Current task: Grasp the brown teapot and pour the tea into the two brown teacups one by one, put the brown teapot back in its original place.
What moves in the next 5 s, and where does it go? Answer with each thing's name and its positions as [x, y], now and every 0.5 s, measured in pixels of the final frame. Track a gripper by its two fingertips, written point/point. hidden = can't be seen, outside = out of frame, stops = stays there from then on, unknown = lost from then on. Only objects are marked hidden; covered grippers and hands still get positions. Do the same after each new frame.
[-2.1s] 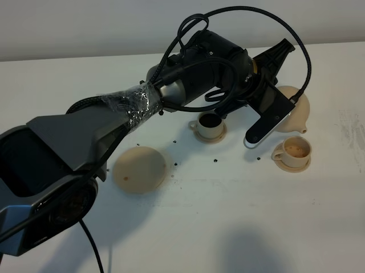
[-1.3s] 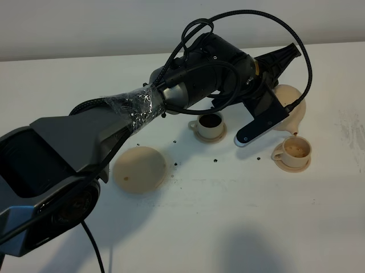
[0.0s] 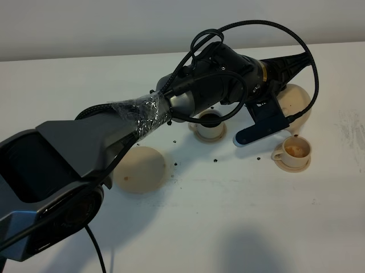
brown teapot: [289, 107] [295, 109] [294, 110] [294, 111] [292, 111] [294, 110] [296, 111] [295, 113] [295, 115] [298, 112] [302, 111]
black robot gripper: [282, 88]/[277, 90] [288, 88]/[283, 91] [288, 89]/[283, 92] [289, 90]/[283, 92] [287, 90]/[282, 92] [289, 90]/[284, 92] [292, 90]/[287, 93] [292, 92]/[287, 94] [291, 94]/[286, 95] [295, 91]/[290, 93] [298, 91]/[293, 92]

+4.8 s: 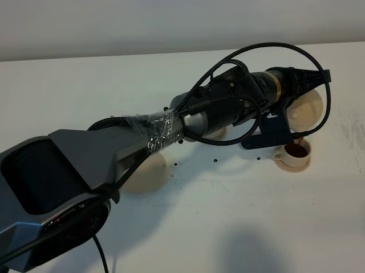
brown teapot: [300, 111] [304, 111] [304, 111] [304, 112] [305, 112] [306, 112] [307, 113] [307, 114] [308, 114] [298, 91] [307, 113]
black robot gripper: [297, 90]/[291, 92] [301, 91]/[296, 93] [301, 91]/[296, 92] [301, 91]/[296, 93] [302, 92]/[297, 93] [303, 92]/[298, 93] [304, 92]/[298, 94] [304, 93]/[299, 95] [304, 93]/[299, 96] [281, 74]/[277, 78] [276, 106]/[275, 112]

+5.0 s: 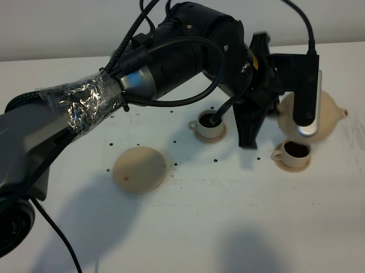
brown teapot: [308, 115] [302, 148] [295, 176] [290, 188] [295, 156] [256, 130] [210, 145] [164, 160] [147, 164] [139, 165] [132, 166]
black robot gripper: [276, 109]/[275, 115] [273, 148]/[274, 153] [268, 178]/[270, 183] [265, 188]/[267, 194] [269, 160]/[271, 165] [231, 137]/[234, 142] [186, 154]/[189, 158] [140, 170]/[144, 174] [124, 175]/[128, 179] [116, 177]/[119, 181] [109, 178]/[112, 182]

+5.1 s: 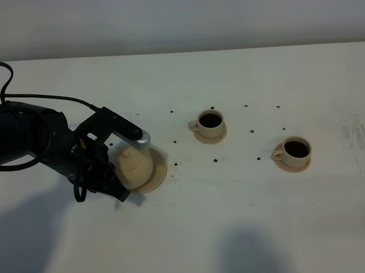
black robot gripper: [108, 178]/[111, 182] [109, 180]/[112, 184] [111, 177]/[114, 181] [110, 172]/[115, 178] [88, 162]/[101, 173] [37, 139]/[50, 151] outside outside outside outside outside

